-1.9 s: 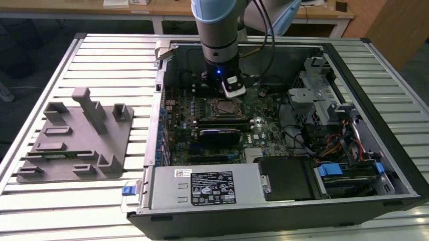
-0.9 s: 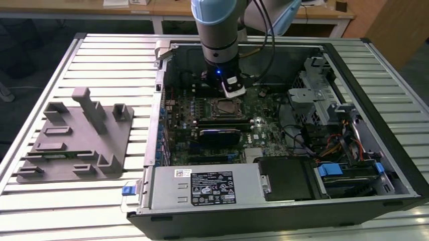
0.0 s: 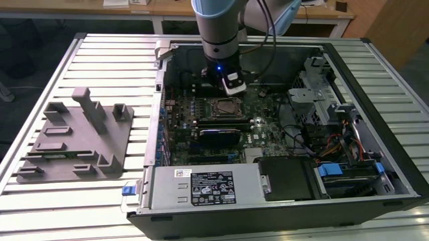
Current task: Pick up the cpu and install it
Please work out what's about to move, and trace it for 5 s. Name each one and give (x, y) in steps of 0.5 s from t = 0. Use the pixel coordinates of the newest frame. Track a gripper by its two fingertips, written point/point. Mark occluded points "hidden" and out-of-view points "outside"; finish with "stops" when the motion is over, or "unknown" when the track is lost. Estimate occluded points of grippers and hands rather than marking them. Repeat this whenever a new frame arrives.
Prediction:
gripper: (227, 95)/(227, 95) (228, 94)/(227, 94) (228, 97)/(228, 97) (229, 101)/(229, 101) (229, 105)/(229, 105) (229, 105)/(229, 105) (229, 106)/(228, 106) (225, 106)/(225, 106) stops

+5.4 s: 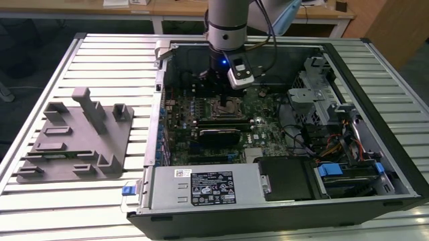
gripper: (224, 106)/(223, 106) (225, 106)/(225, 106) (225, 106)/(225, 106) (226, 106)/(225, 106) (226, 105)/(226, 105) (226, 103)/(226, 103) (226, 100)/(226, 100) stops

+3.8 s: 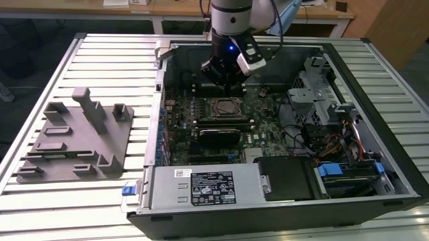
gripper: (227, 97)/(227, 97) (227, 97)/(227, 97) (227, 98)/(227, 98) (227, 98)/(227, 98) (227, 99)/(227, 99) (227, 100)/(227, 100) (227, 101)/(227, 101) (228, 102)/(227, 102) (228, 103)/(227, 103) (228, 105)/(228, 105) (228, 107)/(228, 107)

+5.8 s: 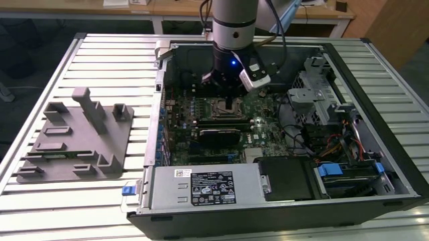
gripper: (228, 109)/(228, 109) (228, 110)/(228, 110) (228, 111)/(227, 111) (227, 111)/(227, 111) (227, 112)/(227, 112) (226, 112)/(226, 112) (225, 113)/(225, 113) (224, 113)/(223, 113) (222, 114)/(221, 114) stops

